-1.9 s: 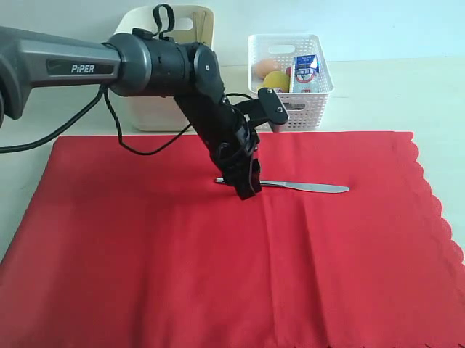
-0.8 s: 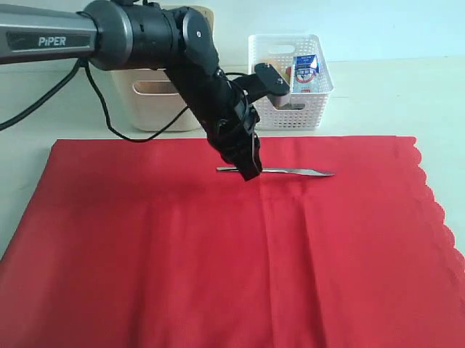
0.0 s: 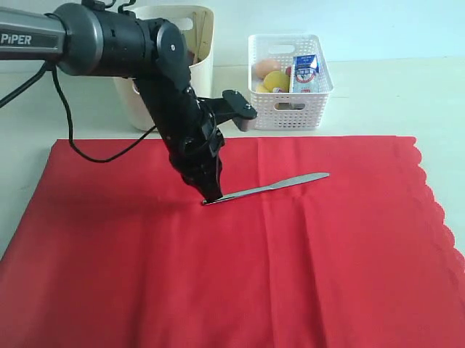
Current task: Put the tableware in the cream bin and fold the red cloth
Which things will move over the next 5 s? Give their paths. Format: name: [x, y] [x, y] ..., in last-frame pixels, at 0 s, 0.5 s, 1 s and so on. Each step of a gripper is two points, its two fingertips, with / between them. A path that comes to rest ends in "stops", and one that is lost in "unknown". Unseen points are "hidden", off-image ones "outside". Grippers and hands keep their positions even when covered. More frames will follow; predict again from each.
silver table knife: [266, 188] [266, 188] [265, 182] [264, 171] [245, 153] [200, 137] [181, 142] [171, 152] stops
robot's left gripper: [214, 196]/[215, 196] [237, 183]/[246, 199] [241, 182]/[251, 198] [243, 184]/[247, 190] [245, 144]/[249, 150] [201, 64]/[204, 67] [120, 3]/[120, 3] [149, 104]/[163, 114] [162, 144]/[179, 155] [156, 142]/[173, 152] [145, 139]/[163, 150]

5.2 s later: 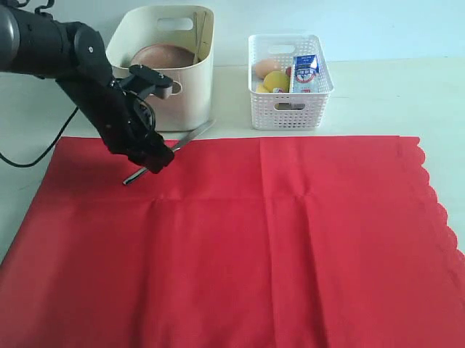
silver table knife: [171, 152] [170, 153] [167, 157] [163, 135] [153, 75] [143, 16] hidden hidden [203, 57] stops
robot's left gripper: [142, 159]/[159, 170] [147, 159]/[165, 169] [151, 169]/[157, 172] [146, 153]/[149, 155] [133, 90]/[136, 92] [139, 20]/[143, 21] [140, 48]/[160, 54] [117, 9]/[147, 16] [87, 40]/[119, 41] [78, 96]/[110, 99] [49, 159]/[82, 159]

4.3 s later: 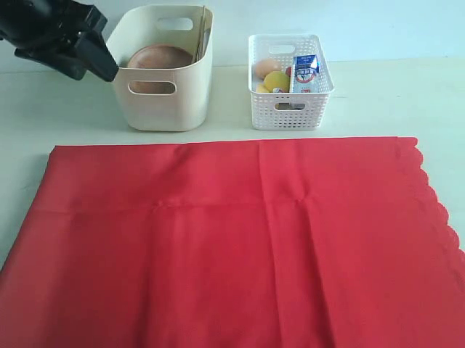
red scalloped cloth: [235, 248] [235, 248] [235, 248] [235, 248] [234, 248] [233, 247] [233, 247] [232, 247] [216, 247] [203, 246] [209, 245]
robot's left gripper: [81, 73]/[113, 75] [73, 136]/[105, 139] [13, 201]/[48, 194] outside/[34, 215] [12, 237]/[50, 226] [23, 243]/[58, 232] [42, 249]/[71, 237] [58, 249]/[60, 248] [19, 246]/[21, 245] outside [71, 179]/[73, 179]
robot's right gripper: outside outside [438, 209]/[438, 209] [402, 236]/[403, 236] [401, 244]/[402, 244] [401, 243]/[401, 243] [401, 243]/[401, 243] [400, 242]/[400, 242] [366, 248]/[366, 248] [344, 253]/[344, 253] [343, 252]/[343, 252]

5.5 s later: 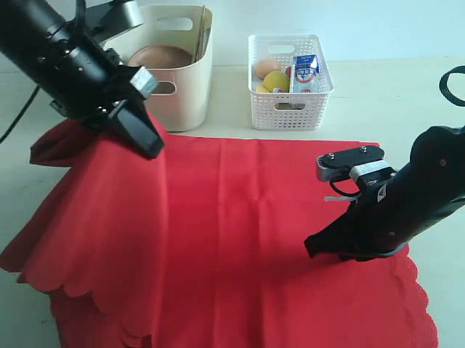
red scalloped cloth: [227, 244] [271, 245] [294, 246] [296, 247] [296, 248] [296, 248] [298, 247] [303, 245] stops
robot's left gripper: [153, 153]/[155, 153] [243, 166]/[245, 166] [302, 165]/[304, 165] [311, 187]/[319, 185] [316, 182]/[360, 170] [227, 189]/[267, 194] [272, 205]/[313, 194] [352, 133]/[372, 86] [294, 114]/[294, 114] [197, 66]/[197, 66] [112, 6]/[113, 6]
robot's right gripper: [342, 252]/[342, 252] [342, 252]/[342, 252] [353, 243]/[353, 243] [448, 194]/[449, 194] outside outside [462, 195]/[462, 195] outside outside [430, 151]/[431, 151] [413, 154]/[414, 154]

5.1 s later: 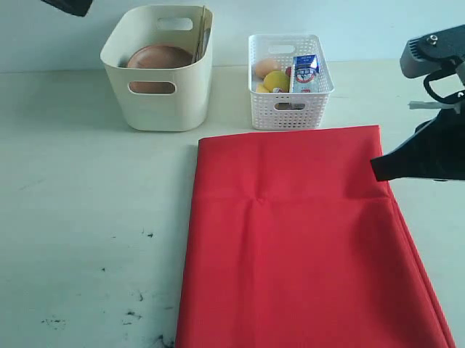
robot's left gripper: [82, 3]/[83, 3] outside outside outside outside outside outside outside outside outside outside
robot's right gripper: [406, 154]/[406, 154] [379, 156]/[379, 156] [370, 155]/[370, 155] [367, 152]/[368, 151] stops

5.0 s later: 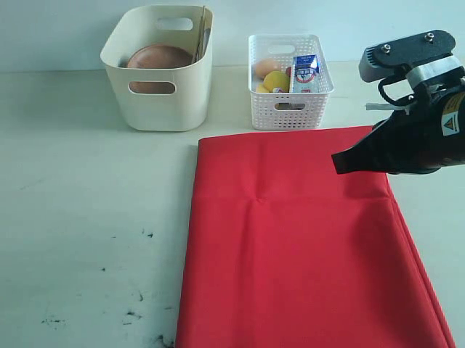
red scalloped cloth: [303, 245] [303, 245] [303, 245] [303, 245] [302, 245] [349, 244] [399, 244] [416, 212] [410, 154] [403, 136] [396, 129]
robot's right gripper: [366, 150]/[366, 150] [365, 150]/[366, 150] [340, 157]/[341, 157] [319, 210]/[320, 210] [296, 230]/[297, 230] [345, 227]/[345, 227] [411, 236]/[411, 236] [443, 207]/[443, 207] [412, 138]/[412, 138] [395, 109]/[395, 109] [348, 109]/[348, 109]

